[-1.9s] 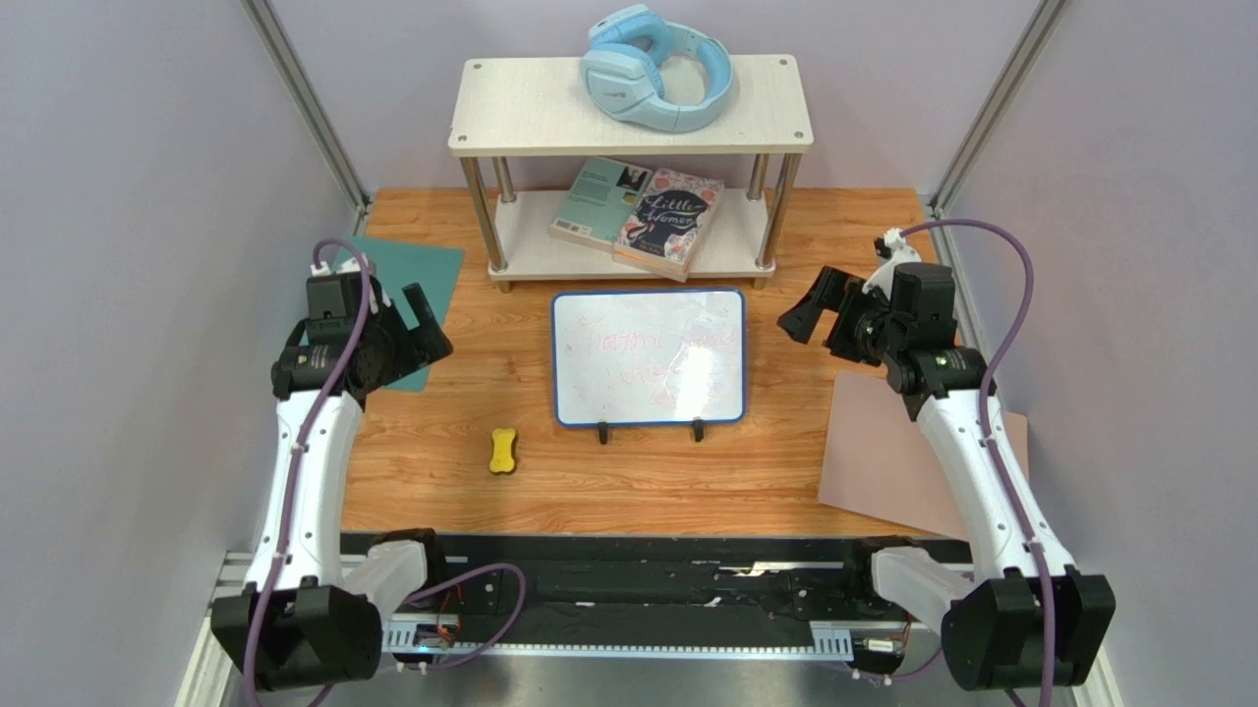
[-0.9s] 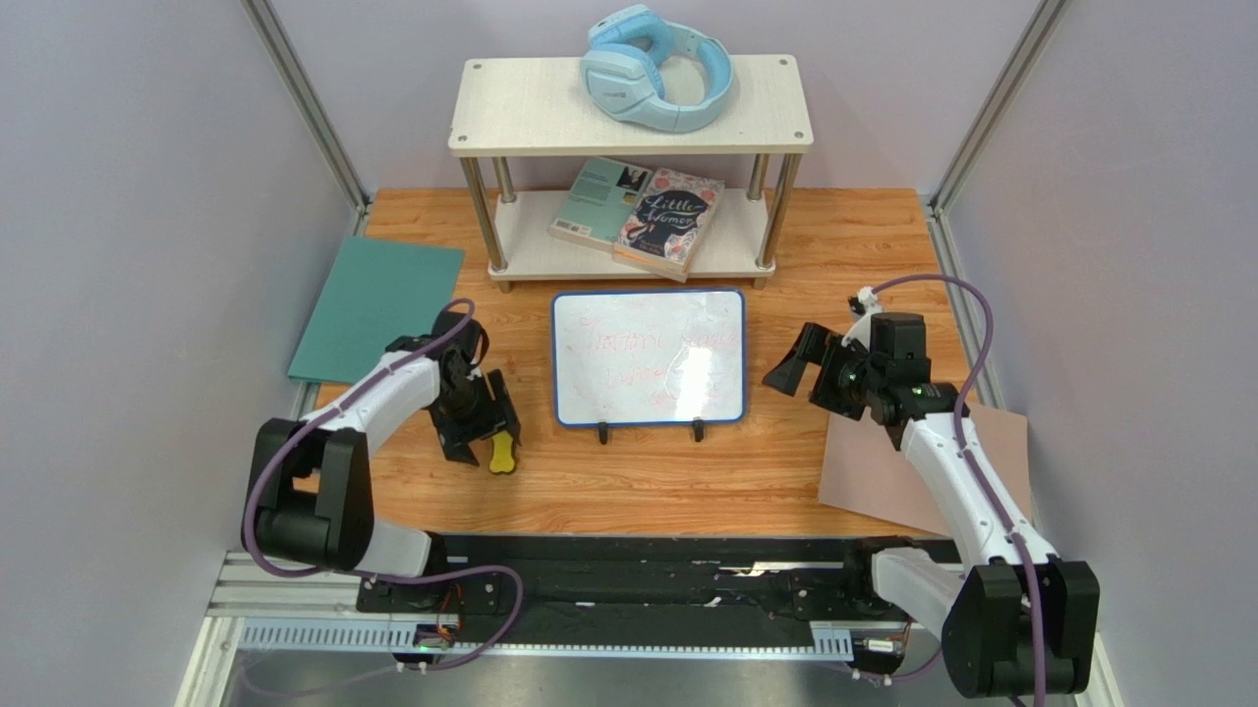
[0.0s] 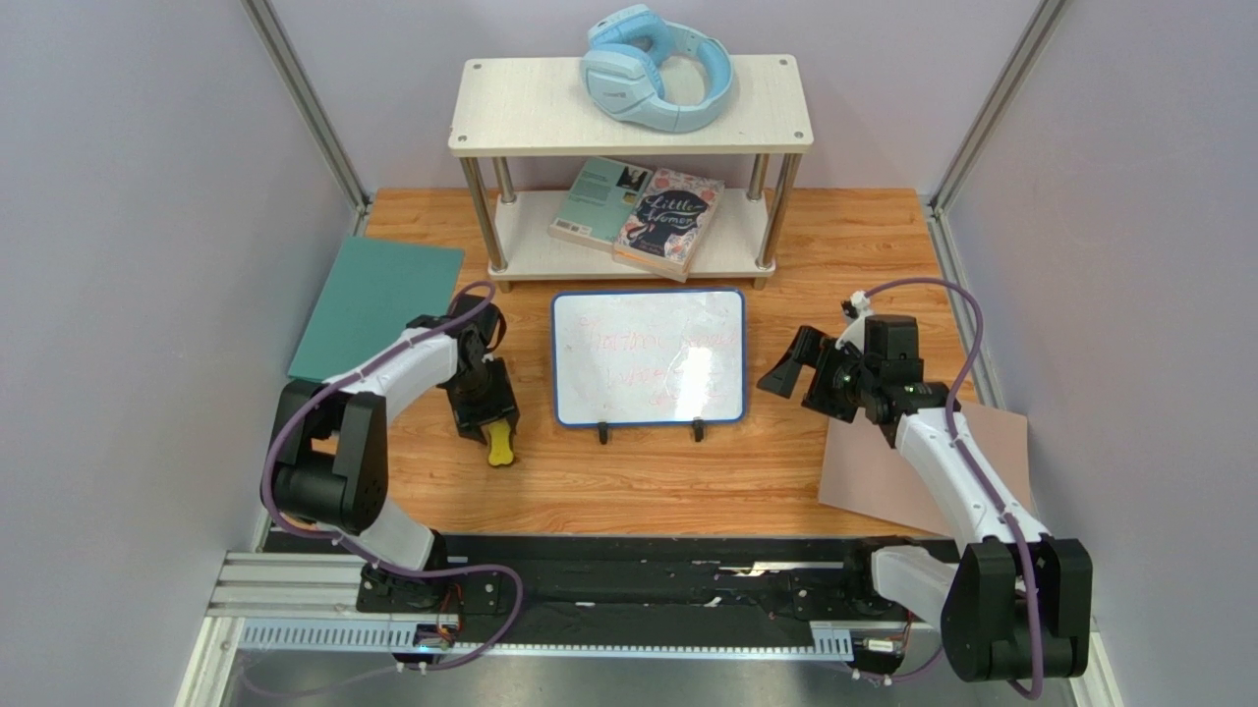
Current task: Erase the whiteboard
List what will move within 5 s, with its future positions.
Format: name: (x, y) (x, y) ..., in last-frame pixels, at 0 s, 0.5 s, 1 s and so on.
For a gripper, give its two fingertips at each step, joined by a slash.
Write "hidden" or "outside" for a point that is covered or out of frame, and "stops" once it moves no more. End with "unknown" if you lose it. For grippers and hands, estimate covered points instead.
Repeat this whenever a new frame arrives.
yellow eraser: (499, 444) (499, 442) (499, 442) (498, 442) (498, 425) (510, 393) (529, 375) (544, 359) (561, 351) (571, 341) (578, 337)
robot's left gripper: (487, 441)/(514, 431) (488, 434)/(514, 428) (491, 442)/(510, 438) (502, 439)/(502, 439) (500, 420)/(500, 420) (514, 379)/(514, 379) (535, 363)/(535, 363) (551, 349)/(551, 349) (565, 338)/(565, 338) (574, 328)/(574, 328) (580, 318)/(580, 318)
robot's right gripper: (760, 383)/(801, 400) (759, 384)/(800, 402) (758, 386)/(799, 404) (756, 374)/(796, 390) (751, 317)/(790, 329) (734, 290)/(767, 300) (722, 282)/(744, 287) (714, 296)/(731, 299) (711, 306)/(712, 306) stops

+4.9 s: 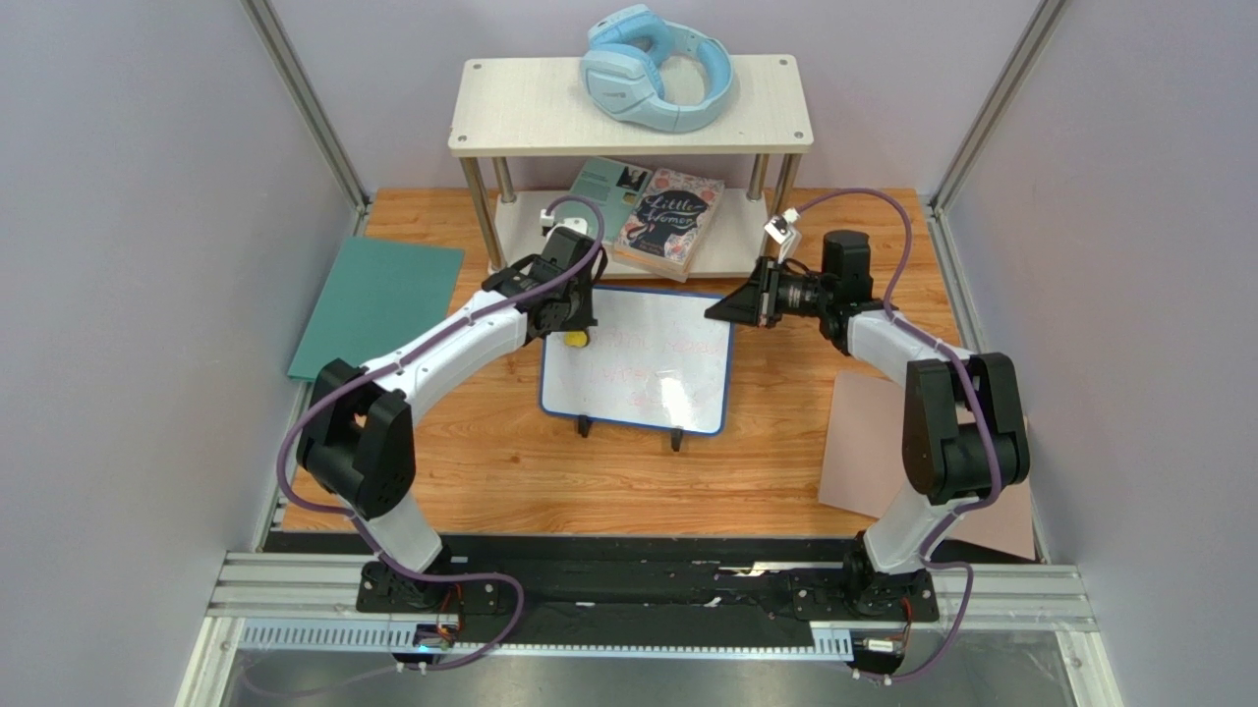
yellow eraser: (576, 336) (592, 342) (646, 344) (610, 347) (576, 334) (629, 340) (676, 349) (649, 350) (682, 364) (694, 387) (663, 382)
robot's left gripper: (580, 317)/(580, 317) (604, 325)/(604, 325) (654, 326)/(654, 326) (604, 330)/(604, 330) (566, 314)/(566, 314) (616, 318)/(616, 318) (703, 331)/(703, 331) (618, 331)/(618, 331) (684, 345)/(684, 345) (721, 372)/(721, 372) (657, 361)/(657, 361)

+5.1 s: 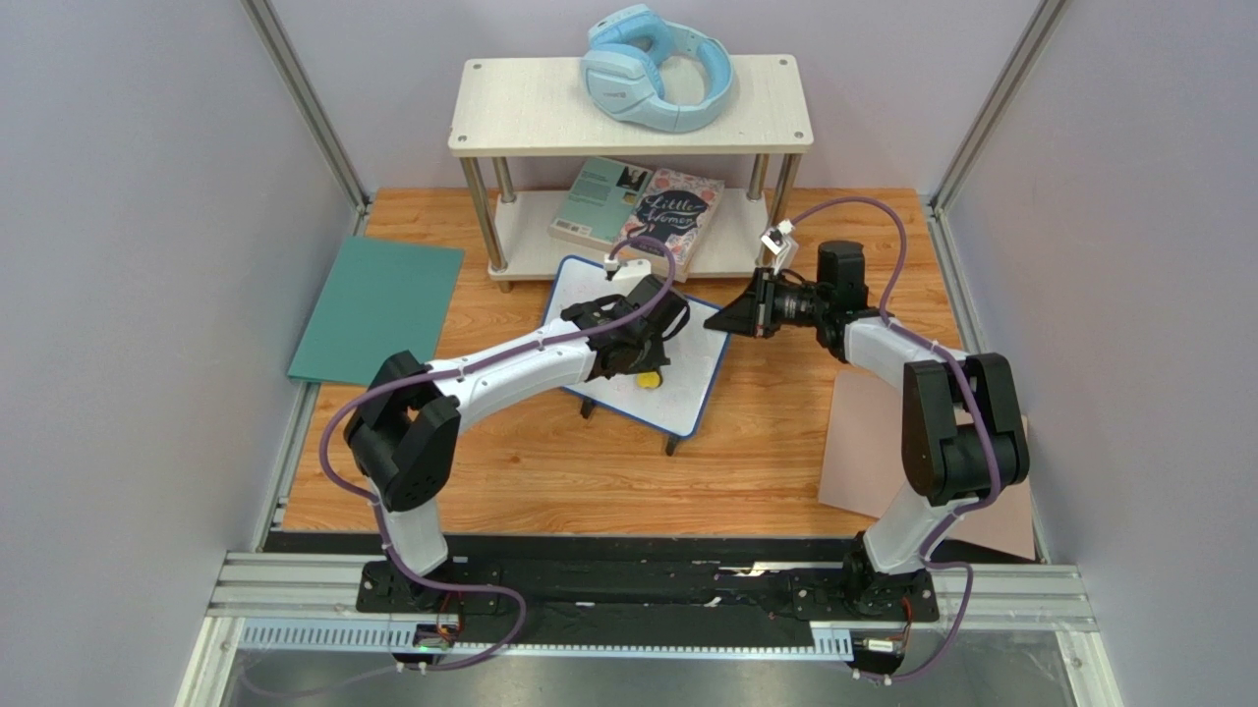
yellow eraser: (647, 375) (684, 375) (617, 381) (585, 371) (637, 377) (609, 364) (578, 345) (596, 349) (655, 371) (663, 380) (612, 373)
robot's left gripper: (648, 356)/(648, 356) (689, 357)/(689, 357) (631, 361)/(631, 361) (579, 357)/(579, 357) (634, 357)/(634, 357) (613, 349)/(613, 349) (566, 327)/(566, 327) (582, 326)/(582, 326) (667, 352)/(667, 352) (669, 362)/(669, 362) (614, 356)/(614, 356)

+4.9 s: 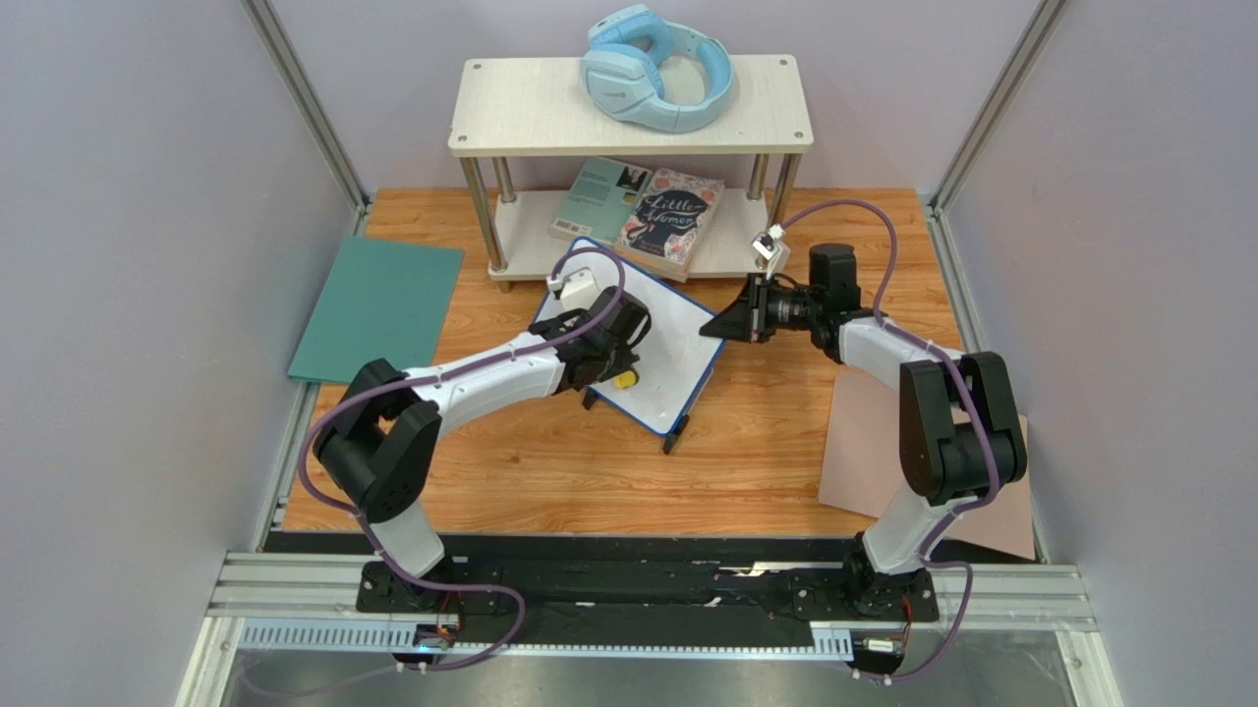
yellow eraser: (623, 375) (565, 363) (595, 371) (639, 396) (654, 415) (628, 393) (643, 395) (655, 414) (610, 398) (640, 402) (610, 383)
robot's left gripper: (618, 357)/(618, 357) (560, 347)/(560, 347) (597, 353)/(597, 353) (639, 372)/(639, 372) (664, 396)/(664, 396) (610, 378)/(610, 378) (630, 363)/(630, 363) (653, 397)/(653, 397) (602, 382)/(602, 382) (644, 387)/(644, 387) (599, 365)/(599, 365)

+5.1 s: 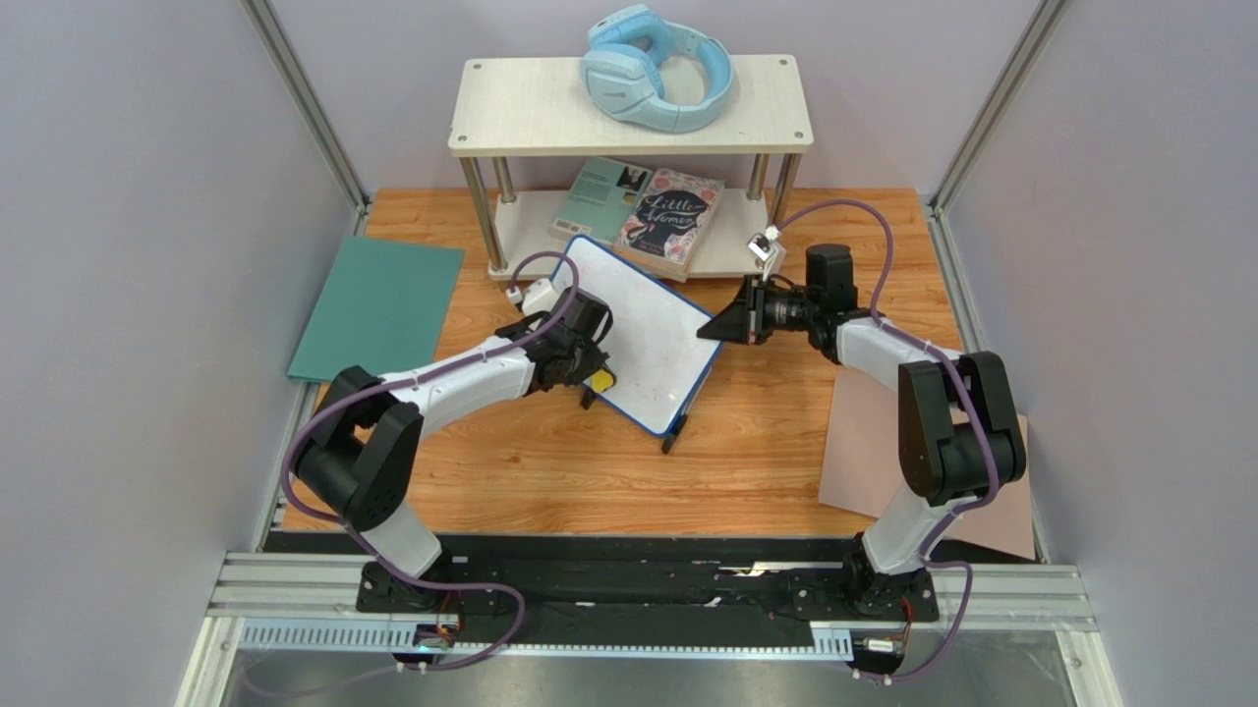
yellow eraser: (600, 377) (637, 393) (670, 406) (638, 395) (646, 441) (639, 412) (644, 410) (642, 424) (662, 405) (678, 360) (677, 362)
robot's left gripper: (594, 363)/(594, 363) (639, 375)/(639, 375) (669, 385)/(669, 385) (639, 378)/(639, 378) (651, 426)/(651, 426) (639, 399)/(639, 399) (649, 387)/(649, 387) (634, 425)/(634, 425) (667, 384)/(667, 384) (680, 344)/(680, 344) (685, 348)/(685, 348)

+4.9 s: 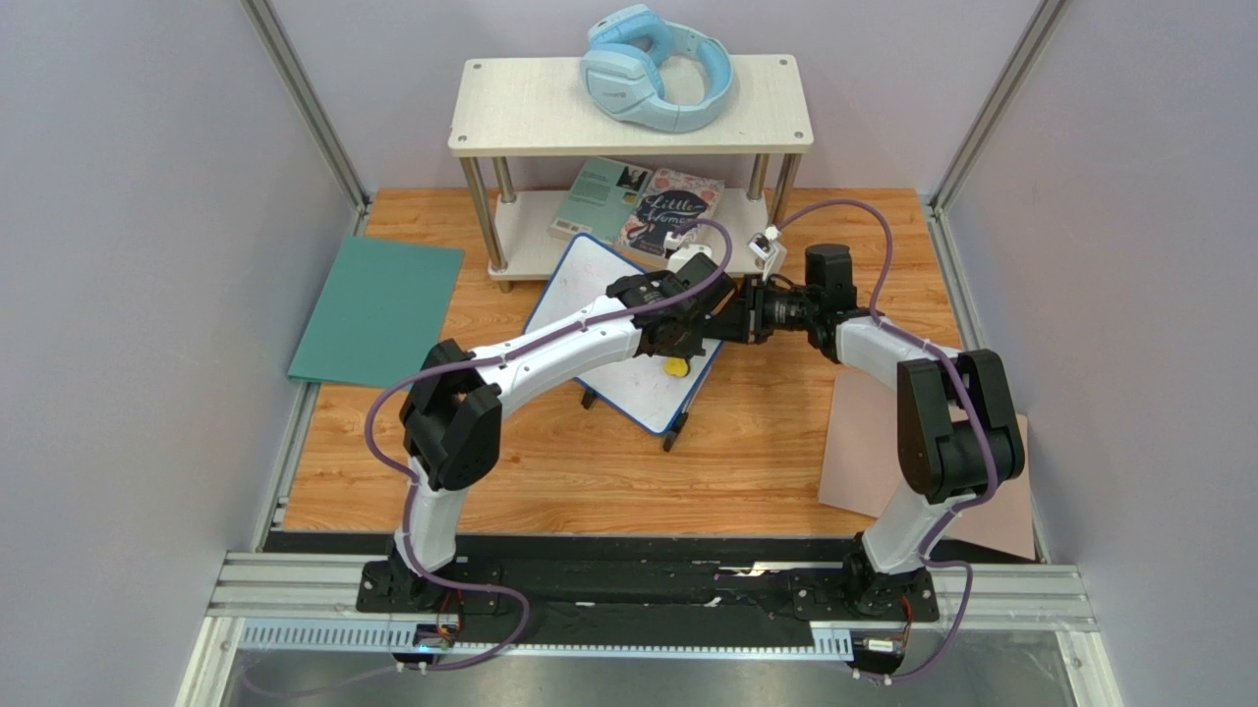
yellow eraser: (676, 361) (680, 369) (640, 351) (574, 337) (575, 362) (592, 341) (555, 336) (593, 363) (567, 359) (586, 363) (640, 399)
robot's left gripper: (684, 347)/(684, 347) (691, 354)/(691, 354) (643, 337)/(643, 337) (568, 319)/(568, 319) (572, 353)/(572, 353) (594, 326)/(594, 326) (547, 323)/(547, 323) (597, 351)/(597, 351) (569, 346)/(569, 346) (580, 348)/(580, 348) (639, 385)/(639, 385)

